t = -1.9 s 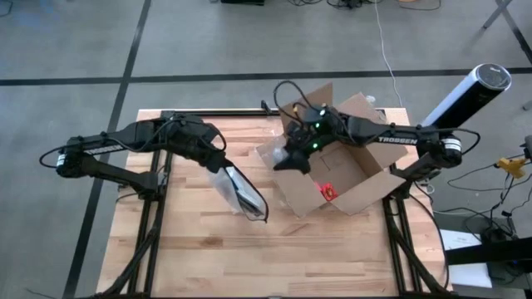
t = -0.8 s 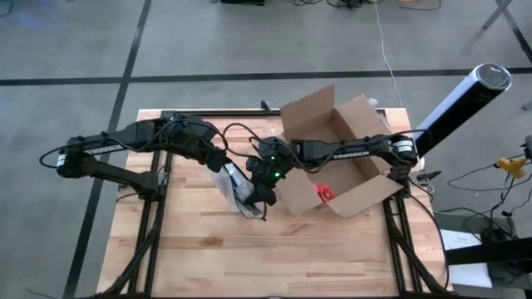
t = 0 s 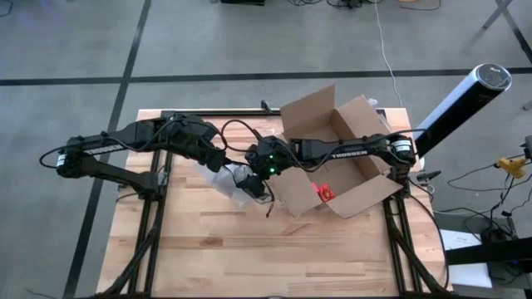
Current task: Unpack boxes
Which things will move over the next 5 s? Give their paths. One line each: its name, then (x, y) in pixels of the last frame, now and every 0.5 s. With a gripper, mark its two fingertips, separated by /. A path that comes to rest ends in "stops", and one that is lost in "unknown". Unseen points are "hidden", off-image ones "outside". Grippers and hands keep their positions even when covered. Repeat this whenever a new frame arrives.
small round gray jar: (262, 196) (265, 197) (267, 205) (257, 218) (225, 232) (213, 240) stops
robot's right gripper: (237, 185)/(241, 174) (238, 189)/(241, 176) (238, 186)/(242, 173) (244, 172)/(247, 161) (264, 175)/(266, 164) (264, 183)/(266, 173) (265, 178)/(265, 177) (268, 176)/(268, 176) (268, 178)/(268, 172) (264, 181)/(265, 174) (264, 177)/(264, 177)

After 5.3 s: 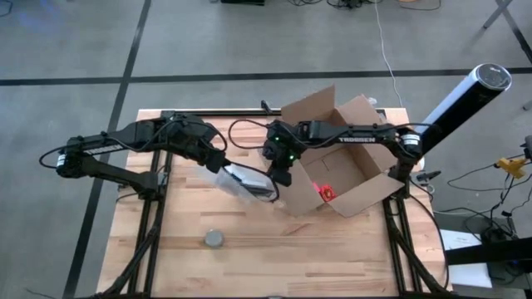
clear pouch with black zipper: (238, 181) (241, 179) (245, 176) (246, 175) (247, 175) (247, 174) (247, 174) (247, 174) (244, 176) stops
open cardboard box: (332, 155) (333, 155) (334, 155) (336, 154) (340, 152) stops
robot's left gripper: (230, 163)/(230, 163) (229, 162)/(231, 164) (229, 162)/(231, 164) (229, 162)/(231, 164) (229, 159)/(231, 161) (236, 158)/(239, 161) (262, 164)/(265, 166) (263, 172)/(266, 174) (236, 180)/(239, 183) (262, 173)/(265, 175) (268, 174)/(271, 176)
robot's right gripper: (268, 175)/(268, 175) (269, 173)/(269, 173) (274, 166)/(275, 165) (290, 165)/(292, 158) (317, 153)/(318, 145) (309, 145)/(312, 137) (308, 143)/(309, 136) (308, 143)/(309, 136) (307, 142)/(308, 136) (306, 140)/(307, 135) (304, 138)/(305, 134)

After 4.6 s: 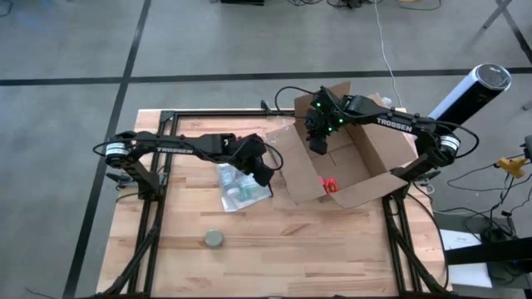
robot's left gripper: (265, 173)/(268, 175) (270, 174)/(273, 177) (256, 186)/(258, 189) (232, 188)/(235, 191) (236, 178)/(239, 181) (246, 189)/(251, 195) (246, 199)/(252, 209) (231, 199)/(237, 207) (234, 197)/(236, 200) (238, 203)/(239, 208) (233, 198)/(236, 213)
robot's right gripper: (306, 140)/(306, 135) (304, 138)/(305, 134) (302, 136)/(303, 133) (300, 134)/(301, 130) (297, 131)/(298, 127) (296, 131)/(298, 126) (296, 131)/(297, 125) (296, 130)/(297, 126) (295, 129)/(296, 125) (293, 128)/(295, 123) (291, 126)/(293, 122)

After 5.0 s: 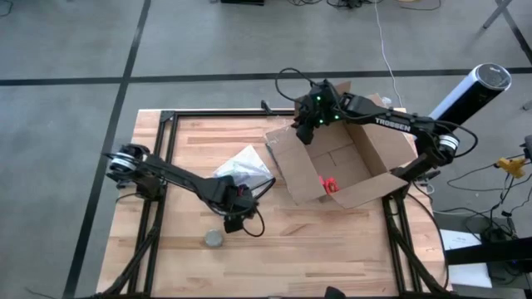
robot's left gripper: (233, 198)/(236, 213) (226, 198)/(229, 207) (229, 201)/(229, 201) (227, 204)/(229, 212) (227, 204)/(231, 217) (220, 209)/(224, 222) (212, 205)/(215, 217) (209, 203)/(211, 215) (209, 203)/(211, 215) (210, 204)/(212, 215) (217, 203)/(220, 216)
robot's right gripper: (291, 126)/(293, 122) (290, 131)/(292, 126) (290, 131)/(292, 127) (284, 147)/(284, 138) (272, 170)/(270, 160) (268, 181)/(264, 171) (267, 189)/(264, 179) (268, 186)/(266, 176) (258, 179)/(258, 173) (254, 176)/(254, 176) (250, 178)/(250, 178)

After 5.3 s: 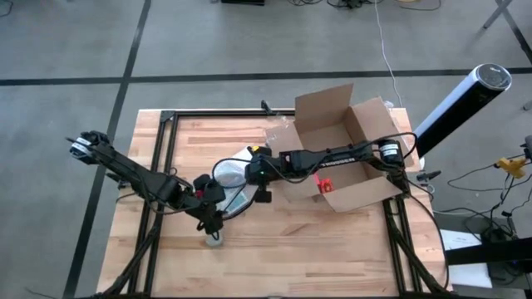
robot's left gripper: (223, 199)/(227, 212) (228, 197)/(234, 210) (224, 199)/(229, 211) (216, 197)/(221, 210) (210, 196)/(214, 203) (212, 198)/(212, 198) (221, 192)/(221, 192) (219, 188)/(219, 188) stops
robot's right gripper: (249, 179)/(249, 179) (248, 181)/(248, 181) (248, 182)/(248, 182) (248, 179)/(248, 179) (248, 180)/(248, 180) (251, 182)/(251, 182) (251, 179)/(251, 179) (257, 181)/(257, 175) (278, 157)/(279, 146) (310, 152)/(313, 143) (331, 182)/(332, 174)

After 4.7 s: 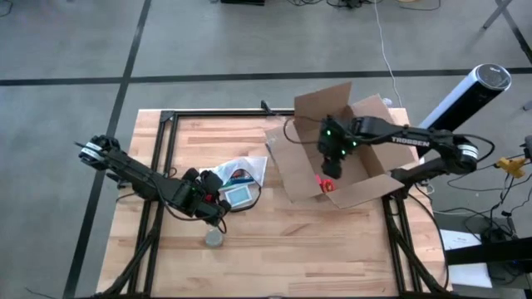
small red packet: (327, 185) (327, 185) (326, 185) (325, 183) (324, 181) (324, 180) (323, 178) (319, 171) (302, 156) (284, 167) (275, 198)
robot's right gripper: (322, 168)/(323, 159) (334, 185)/(336, 178) (331, 185)/(332, 179) (329, 181)/(330, 175) (327, 181)/(329, 174) (325, 181)/(326, 177) (326, 179)/(326, 179) (321, 164)/(321, 164) (303, 147)/(303, 147) (284, 164)/(284, 164) (263, 180)/(263, 180)

